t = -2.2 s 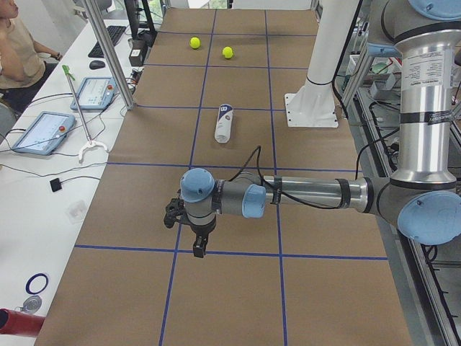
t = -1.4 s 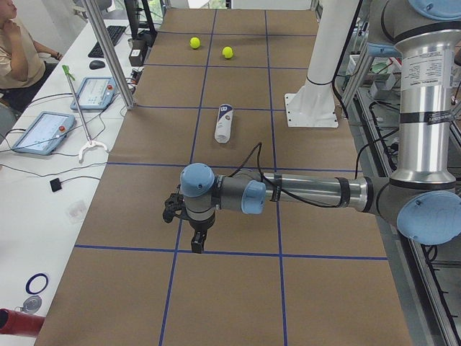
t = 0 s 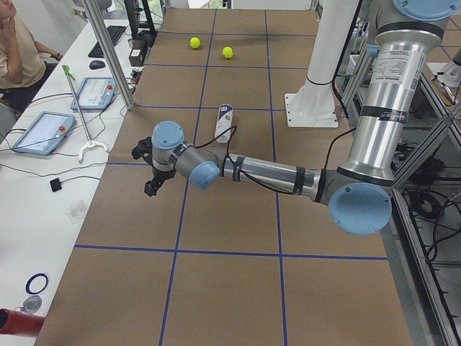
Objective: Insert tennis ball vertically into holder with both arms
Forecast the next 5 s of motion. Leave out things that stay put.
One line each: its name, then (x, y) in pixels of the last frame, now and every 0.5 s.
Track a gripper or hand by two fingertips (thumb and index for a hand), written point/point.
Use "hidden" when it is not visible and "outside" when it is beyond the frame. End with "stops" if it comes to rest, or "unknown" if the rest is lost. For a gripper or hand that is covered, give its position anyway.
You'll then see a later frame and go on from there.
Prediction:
hand on the left: (7, 19)/(14, 16) (16, 25)/(25, 20) (24, 31)/(35, 25) (31, 36)/(43, 28) (29, 33)/(41, 28) (31, 34)/(42, 32) (36, 38)/(44, 40) (41, 42)/(47, 47) (34, 37)/(40, 41) (24, 29)/(30, 31) (14, 22)/(20, 21)
hand on the right: (57, 58)/(62, 58) (57, 58)/(62, 58) (57, 58)/(62, 58) (57, 58)/(62, 58) (57, 58)/(62, 58) (62, 50)/(67, 50) (72, 36)/(77, 37) (83, 22)/(88, 24) (78, 28)/(83, 29) (69, 41)/(74, 42) (59, 54)/(65, 54)
robot's left gripper: (154, 194)/(171, 178) (160, 144)/(179, 136) (173, 106)/(191, 102) (195, 98)/(212, 97) (208, 95)/(226, 97) (212, 99)/(229, 102) (214, 102)/(230, 105) (215, 104)/(231, 107) (217, 107)/(233, 110) (219, 110)/(235, 113) (220, 111)/(235, 114)

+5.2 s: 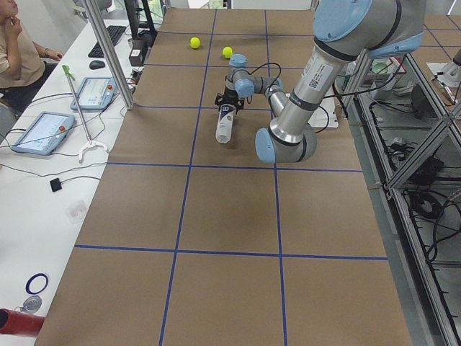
white tennis ball can: (225, 123) (225, 123) (224, 123) (223, 123) (221, 122) (219, 111) (217, 90) (215, 83) (212, 78) (209, 72) (208, 84)
hand on the left: (11, 19)/(17, 17) (11, 20)/(16, 18) (10, 20)/(16, 18) (10, 20)/(16, 18) (11, 20)/(16, 17) (19, 24)/(24, 21) (35, 31)/(40, 27) (29, 28)/(34, 25) (21, 25)/(26, 22) (12, 21)/(18, 18) (10, 20)/(16, 17)
robot's left gripper: (220, 111)/(235, 114) (219, 111)/(235, 114) (218, 111)/(233, 115) (215, 111)/(230, 115) (215, 112)/(229, 115) (214, 105)/(227, 108) (211, 78)/(224, 82) (213, 51)/(227, 53) (213, 37)/(228, 38) (204, 48)/(218, 49) (199, 69)/(213, 69)

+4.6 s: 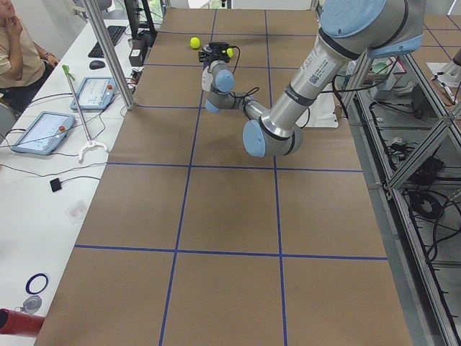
white tennis ball can: (209, 71) (208, 87) (211, 88) (215, 87) (215, 88) (215, 89) stops
hand on the left: (10, 20)/(16, 17) (10, 20)/(16, 17) (10, 20)/(16, 17) (10, 20)/(16, 17) (16, 22)/(22, 20) (23, 25)/(28, 23) (34, 31)/(39, 30) (43, 37)/(48, 37) (43, 38)/(49, 38) (22, 28)/(27, 26) (5, 20)/(10, 17)
hand on the right: (53, 63)/(58, 63) (53, 63)/(58, 63) (53, 63)/(58, 63) (53, 63)/(58, 63) (52, 64)/(58, 63) (52, 64)/(58, 63) (52, 60)/(58, 61) (51, 48)/(57, 51) (48, 37)/(54, 41) (46, 45)/(52, 49) (45, 50)/(50, 55)
robot's left gripper: (203, 52)/(217, 53) (200, 70)/(213, 70) (205, 69)/(218, 67) (208, 72)/(221, 70) (208, 74)/(221, 72) (206, 76)/(221, 73) stops
robot's right gripper: (224, 6)/outside (223, 6)/outside (223, 6)/outside (223, 6)/outside (223, 6)/outside (223, 6)/outside (223, 6)/outside (223, 6)/outside (223, 6)/outside (220, 12)/(220, 7) (218, 33)/(220, 27)

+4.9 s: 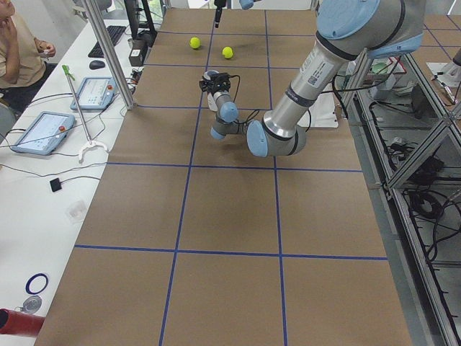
yellow tennis ball: (228, 53) (228, 53) (228, 53) (228, 53) (228, 53) (224, 52) (217, 50) (212, 49) (209, 49) (206, 49) (207, 53)
hand on the right: (45, 50)/(50, 55) (45, 50)/(49, 55) (45, 50)/(49, 55) (44, 50)/(48, 55) (44, 50)/(48, 55) (44, 51)/(47, 55) (43, 51)/(47, 56) (45, 52)/(48, 56) (49, 54)/(54, 57) (54, 56)/(59, 58) (64, 44)/(69, 46)
robot's right gripper: (217, 28)/(219, 22) (219, 44)/(221, 38) (223, 53)/(225, 46) (227, 56)/(229, 48) (229, 58)/(230, 49) (228, 58)/(228, 52) (219, 58)/(220, 53) (212, 54)/(214, 50) (209, 52)/(213, 48) (203, 55)/(209, 52) (203, 63)/(209, 58)

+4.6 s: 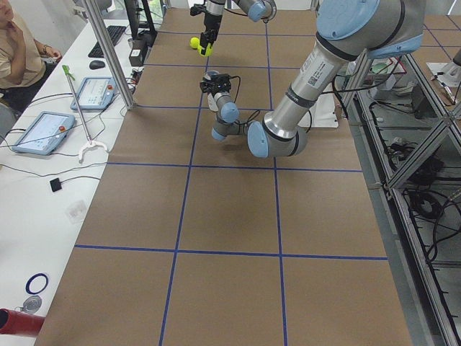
yellow tennis ball: (205, 49) (207, 54) (209, 59) (210, 62) hidden hidden hidden hidden hidden hidden hidden
hand on the left: (12, 26)/(9, 22) (11, 23)/(11, 19) (11, 20)/(14, 16) (11, 19)/(15, 15) (11, 20)/(15, 15) (19, 25)/(24, 22) (33, 37)/(39, 37) (52, 66)/(58, 65) stops
hand on the right: (55, 56)/(60, 58) (66, 41)/(72, 43) (78, 26)/(83, 28) (84, 19)/(89, 20) (84, 19)/(89, 20) (78, 28)/(84, 27) (68, 42)/(75, 41) (63, 53)/(68, 53) (62, 54)/(68, 54) stops
robot's right gripper: (201, 57)/(207, 53) (204, 65)/(210, 59) (208, 69)/(213, 63) (207, 69)/(214, 61) (207, 68)/(214, 60) (203, 59)/(209, 51) (199, 45)/(202, 36) (193, 37)/(195, 28) (186, 35)/(186, 26) (182, 31)/(182, 23) (186, 31)/(186, 23)

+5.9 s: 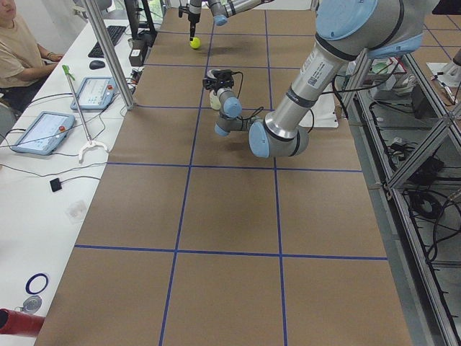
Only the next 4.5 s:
yellow tennis ball: (194, 43) (194, 43) (193, 43) (192, 42) (191, 40) (199, 38) (206, 50) (212, 60) (212, 65) hidden
hand on the right: (58, 58)/(64, 58) (54, 55)/(60, 57) (50, 52)/(56, 55) (34, 40)/(36, 44) (9, 20)/(3, 23) (11, 21)/(4, 23) (13, 21)/(6, 23) stops
robot's right gripper: (193, 41)/(193, 34) (196, 46)/(196, 38) (196, 46)/(196, 40) (191, 45)/(192, 40) (191, 43)/(194, 39) (199, 42)/(203, 38) (204, 53)/(209, 49) (209, 65)/(215, 60) stops

